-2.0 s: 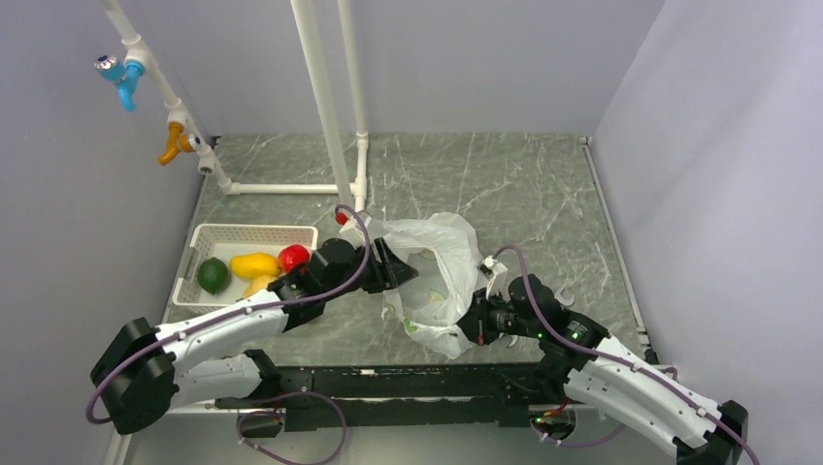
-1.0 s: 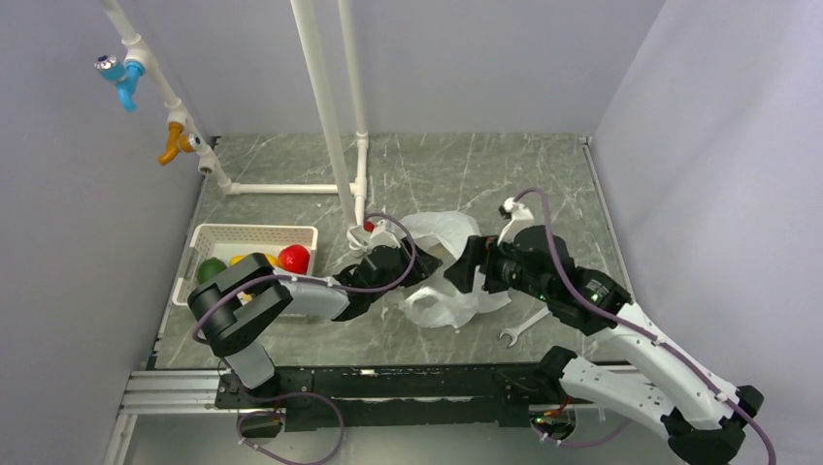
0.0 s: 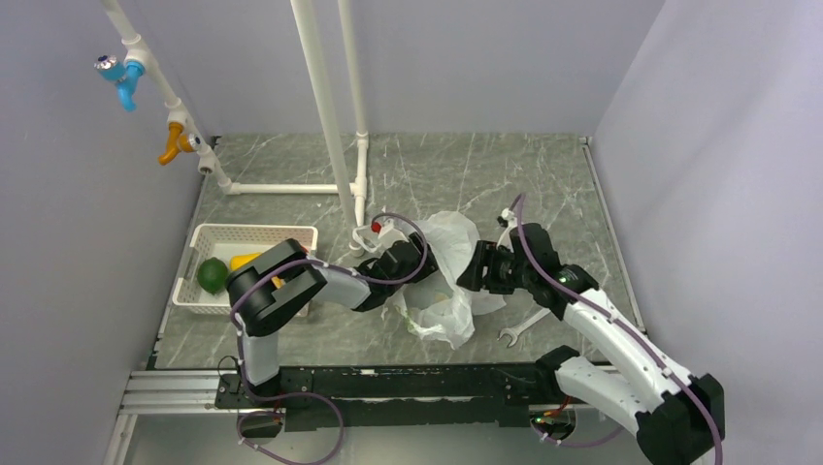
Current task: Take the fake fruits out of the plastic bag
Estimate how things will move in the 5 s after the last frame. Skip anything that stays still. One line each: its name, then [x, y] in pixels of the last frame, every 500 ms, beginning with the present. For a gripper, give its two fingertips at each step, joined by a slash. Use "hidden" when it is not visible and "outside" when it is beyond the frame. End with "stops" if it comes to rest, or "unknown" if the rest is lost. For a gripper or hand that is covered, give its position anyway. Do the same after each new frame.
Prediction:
robot's left gripper: [432, 262]/[445, 255] [434, 254]/[446, 245] [427, 255]/[442, 245] [428, 264]/[450, 250] [463, 265]/[484, 255] [453, 258]/[453, 258] [403, 242]/[403, 242] [400, 269]/[412, 266] [352, 243]/[383, 249] [394, 263]/[417, 281] [430, 290]/[439, 303]
robot's right gripper: [457, 281]/[477, 283] [438, 286]/[466, 285] [442, 292]/[444, 292] [447, 300]/[447, 300] [453, 307]/[453, 307] [456, 305]/[456, 305] [447, 303]/[447, 302] [443, 299]/[443, 299] [461, 277]/[461, 277] [462, 299]/[499, 296] [486, 311]/[487, 311]

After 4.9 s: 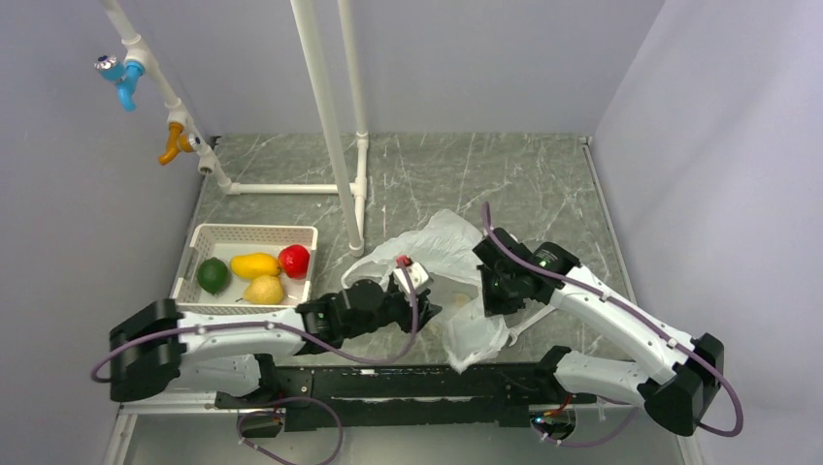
white plastic bag: [447, 279] [437, 281] [414, 271] [387, 293] [402, 302] [404, 305] [403, 318] [401, 322] [406, 322] [408, 318] [409, 305]
robot's left gripper: [430, 290]/[441, 306] [446, 277]/[448, 280] [438, 268]/[441, 270] [398, 280]/[402, 283] [384, 297]/[406, 307] [376, 285]/[409, 298] [367, 276]/[402, 290] [358, 287]/[391, 300] [363, 271]/[397, 281] [371, 268]/[387, 274] [390, 270]/[404, 277]
robot's right gripper: [487, 313]/[488, 313] [471, 305]/[471, 305] [431, 287]/[431, 287] [399, 302]/[399, 301] [430, 312]/[430, 312] [431, 317]/[431, 317] [431, 332]/[432, 332] [428, 343]/[428, 343] [427, 343]/[427, 343] [429, 340]/[429, 340] [429, 321]/[429, 320]

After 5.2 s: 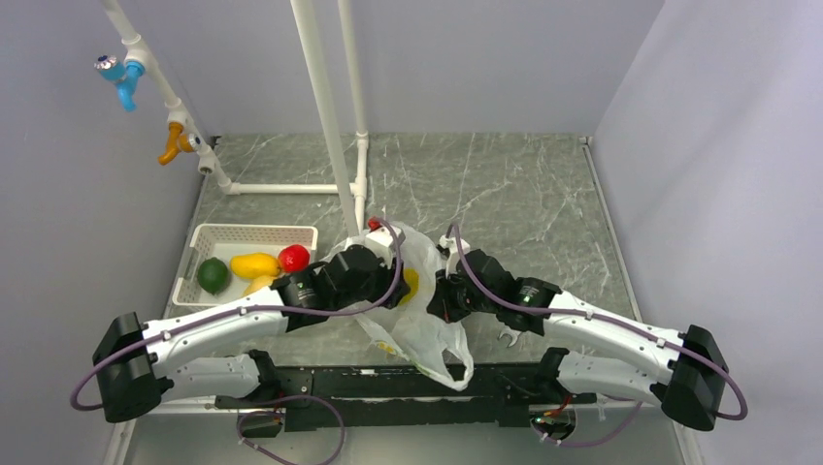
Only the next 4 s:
white plastic bag: [409, 299] [432, 277] [451, 252] [499, 232] [498, 235] [496, 232] [499, 211] [507, 202] [506, 204]
yellow star fruit: [405, 285] [393, 294] [349, 265] [301, 251] [274, 282] [283, 280] stops
robot's left gripper: [394, 281]/[408, 288] [389, 291]/[400, 300] [329, 257]/[346, 264] [283, 246]/[306, 248] [245, 257]/[286, 249] [252, 256]/[293, 248] [288, 267]/[322, 268] [262, 249]/[297, 253] [181, 255]/[221, 265]
robot's right gripper: [429, 307]/[429, 307] [452, 291]/[452, 290] [488, 268]/[489, 268] [495, 262]/[496, 263] [493, 263]/[493, 263] [490, 262]/[491, 262] [487, 226]/[491, 226] [482, 199]/[523, 201] [542, 185]/[591, 186]

